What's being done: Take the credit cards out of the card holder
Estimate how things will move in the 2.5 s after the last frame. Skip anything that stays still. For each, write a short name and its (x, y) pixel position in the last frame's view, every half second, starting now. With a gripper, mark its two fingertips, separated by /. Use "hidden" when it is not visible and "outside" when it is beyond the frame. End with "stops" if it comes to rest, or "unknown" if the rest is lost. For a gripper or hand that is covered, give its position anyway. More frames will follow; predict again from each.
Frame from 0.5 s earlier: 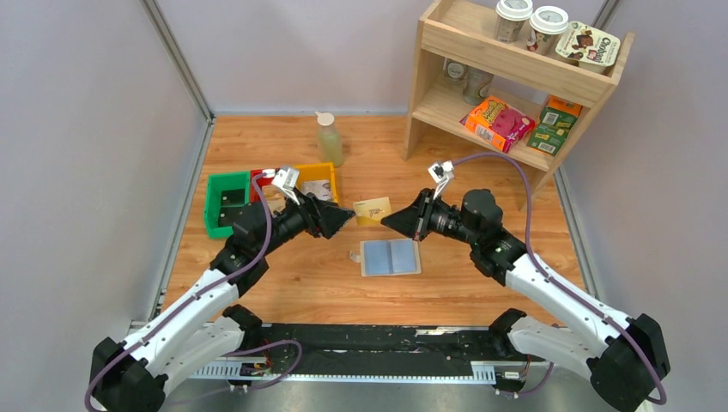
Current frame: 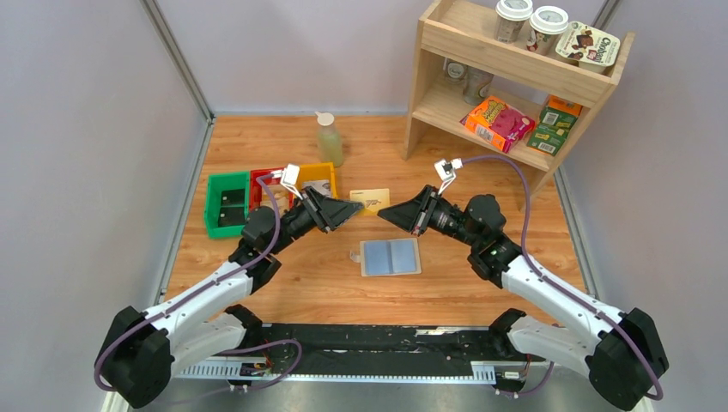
gold credit card: (370, 203) (346, 191) (274, 200) stops
robot's left gripper: (359, 203)/(362, 203) (340, 192)/(340, 192) (269, 195)/(269, 195) (269, 200)/(279, 196) (244, 181)/(266, 175) (222, 198)/(247, 191)
robot's right gripper: (380, 210)/(380, 210) (379, 213)/(392, 212) (403, 218)/(430, 212) (413, 218)/(441, 211) (419, 221)/(449, 216) (438, 219)/(473, 219)

